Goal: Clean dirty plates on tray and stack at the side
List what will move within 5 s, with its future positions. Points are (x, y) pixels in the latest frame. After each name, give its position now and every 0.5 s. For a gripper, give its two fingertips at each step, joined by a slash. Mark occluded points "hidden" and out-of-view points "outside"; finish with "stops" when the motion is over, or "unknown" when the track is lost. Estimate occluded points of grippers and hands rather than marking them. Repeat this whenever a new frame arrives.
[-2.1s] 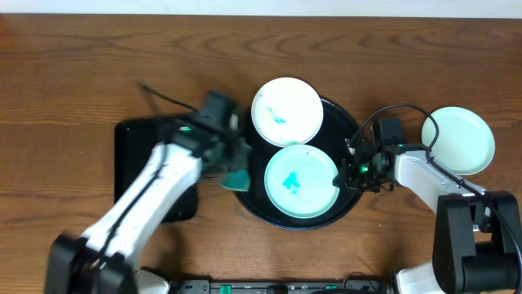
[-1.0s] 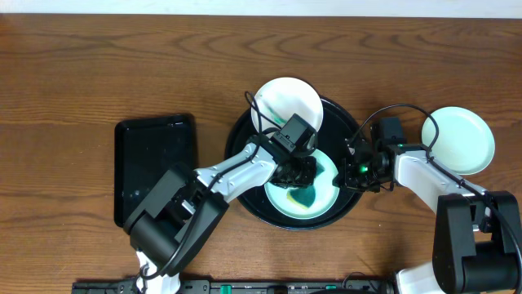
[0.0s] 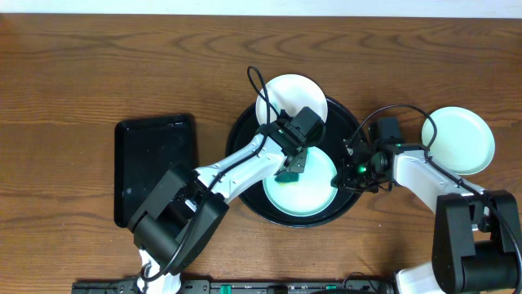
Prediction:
green and yellow sponge: (288, 174) (292, 177) (295, 181) (293, 180) (286, 175) (294, 181) (292, 178) (286, 184) (280, 193) (299, 197) (262, 171)
robot's left gripper: (281, 158)/(283, 158) (284, 173)/(286, 173) (312, 174)/(313, 175) (288, 159)/(289, 160) (277, 160)/(279, 160) (302, 166)/(304, 167) (299, 162)/(300, 163) (275, 166)/(277, 166) (282, 180)/(283, 180) (309, 185)/(310, 186) (278, 162)/(280, 162)

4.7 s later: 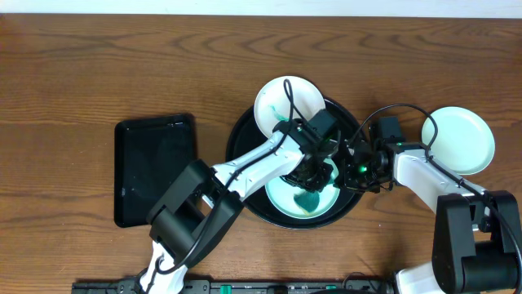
mint green plate: (302, 182) (302, 182) (302, 182) (302, 183) (298, 177) (293, 168) (304, 182) (330, 177) (331, 158) (341, 143) (355, 134)
green and yellow sponge: (307, 198) (232, 153) (167, 179) stops
robot's left gripper: (316, 187)/(317, 187) (236, 136)/(238, 136) (161, 165)/(163, 164) (147, 158)/(177, 147) (144, 163)/(177, 151) (145, 167)/(177, 155) (145, 170)/(178, 157) stops
robot's right gripper: (335, 185)/(335, 185) (335, 185)/(335, 185) (335, 185)/(335, 185) (334, 185)/(334, 185) (335, 180)/(335, 180) (315, 179)/(315, 179) (333, 201)/(333, 201) (369, 199)/(369, 199) (369, 165)/(369, 165) (370, 130)/(370, 130) (395, 123)/(395, 123)

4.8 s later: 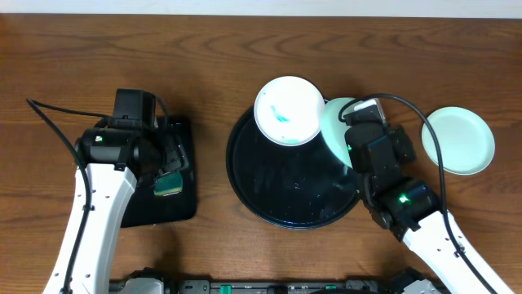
mint green plate: (349, 135) (366, 133) (393, 131) (434, 131) (462, 133) (458, 140) stops
white plate: (290, 111) (290, 111) (290, 111) (290, 111) (290, 111) (290, 111) (290, 111) (290, 111) (289, 111) (287, 120) (288, 138)
robot's right gripper: (387, 125)/(387, 125) (398, 117)/(398, 117) (358, 133)/(358, 133) (422, 131)/(422, 131) (475, 174)/(475, 174) (471, 174)/(471, 174) (489, 146)/(492, 156) (366, 107)/(383, 113) (314, 113)/(328, 115) (314, 113)/(314, 113) (321, 140)/(321, 140)

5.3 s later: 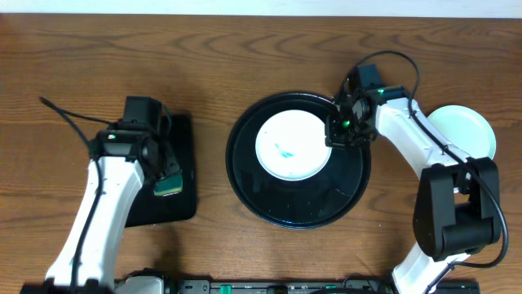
white plate: (293, 145) (293, 151) (292, 156) (289, 158) (289, 158) (289, 158) (289, 159) (283, 162) (275, 166) (270, 170) (268, 168)
green and yellow sponge: (168, 180) (168, 181) (169, 181) hidden (135, 122) (142, 120) (175, 177) (218, 173) (254, 170) (257, 176) (250, 174)
robot's left gripper: (145, 176)/(169, 167) (154, 175)/(172, 167) (165, 171)/(167, 170) (163, 154)/(165, 153) (139, 148)/(141, 148) (144, 146)/(146, 146) (173, 168)/(175, 168) (213, 163)/(215, 163) (256, 152)/(258, 152) (259, 166)/(261, 166) (291, 182)/(293, 182)
robot's right gripper: (327, 144)/(327, 144) (327, 157)/(327, 157) (325, 158)/(325, 158) (321, 158)/(321, 158) (321, 158)/(321, 158) (321, 158)/(321, 158) (321, 160)/(321, 160) (321, 159)/(321, 159) (301, 164)/(301, 164) stops

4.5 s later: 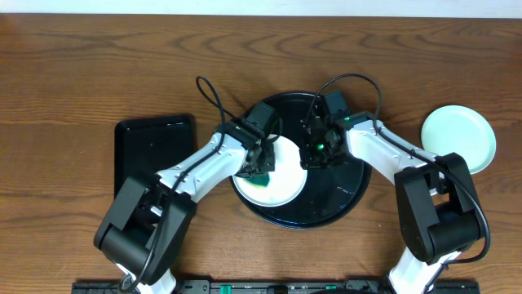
green and yellow sponge: (257, 176) (249, 174) (242, 171) (242, 169) (253, 168) (256, 167) (246, 168) (233, 171) (206, 169) (174, 167) (166, 172)
robot's left gripper: (261, 168)/(263, 168) (291, 182)/(293, 182) (241, 167)/(243, 167) (227, 155)/(229, 155) (257, 156)/(259, 156) (262, 154)/(264, 154) (229, 159)/(230, 159) (224, 160)/(226, 160) (202, 155)/(204, 155) (150, 152)/(152, 152) (152, 161)/(172, 154)

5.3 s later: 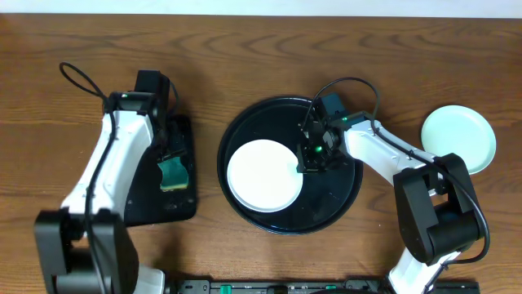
white plate: (265, 176) (276, 184) (287, 192) (267, 152) (286, 143) (306, 141) (313, 136) (315, 135) (316, 138) (327, 138) (340, 136)
robot's left gripper: (152, 159)/(175, 152) (153, 164)/(189, 156) stops
robot's right gripper: (298, 168)/(298, 168) (314, 146)/(314, 146) (353, 180)/(353, 180) (303, 142)/(303, 142) (316, 121)/(316, 121) (324, 115)/(324, 115) (316, 116)/(316, 116) (315, 116)/(315, 116) (337, 124)/(337, 124) (441, 123)/(441, 123) (400, 129)/(419, 139)

